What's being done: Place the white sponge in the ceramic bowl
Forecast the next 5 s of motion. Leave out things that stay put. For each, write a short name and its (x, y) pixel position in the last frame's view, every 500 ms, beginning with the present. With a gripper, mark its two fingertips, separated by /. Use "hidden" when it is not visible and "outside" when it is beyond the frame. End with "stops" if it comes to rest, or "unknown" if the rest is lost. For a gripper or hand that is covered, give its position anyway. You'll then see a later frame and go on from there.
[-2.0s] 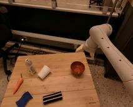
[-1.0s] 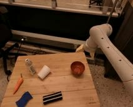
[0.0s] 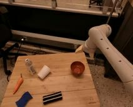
robot's right gripper: (89, 58)/(75, 53) (83, 69)/(67, 66) (69, 92)/(52, 98) (68, 97)/(50, 106) (59, 93)/(41, 103) (49, 89)/(29, 99) (36, 88)/(15, 96) (29, 93)/(8, 99) (28, 97)/(8, 100) (28, 99)/(9, 101) (27, 100)/(9, 101)

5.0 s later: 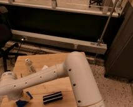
blue sponge: (24, 100) (24, 100) (24, 100) (25, 99) (25, 99) (30, 95) (42, 88) (58, 81) (70, 71) (76, 66) (78, 64)
robot's right gripper: (27, 100)/(9, 101) (28, 102)/(11, 102) (27, 101)/(15, 101) (28, 101)/(16, 101) (29, 100)/(18, 99) (30, 98)/(21, 97) (41, 88)/(40, 88) (58, 82)/(57, 81) (68, 70)/(67, 70) (74, 66)/(73, 65) (77, 63)/(74, 62)

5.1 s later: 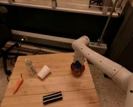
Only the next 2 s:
blue sponge: (78, 64) (76, 66) (76, 69) (76, 71) (76, 71)
red-brown ceramic bowl: (78, 68) (77, 69) (76, 70) (76, 72) (76, 72)
robot's right gripper: (78, 64)/(74, 62) (80, 67)/(68, 63) (81, 71)/(68, 66) (81, 72)/(69, 67) (81, 72)/(69, 67)

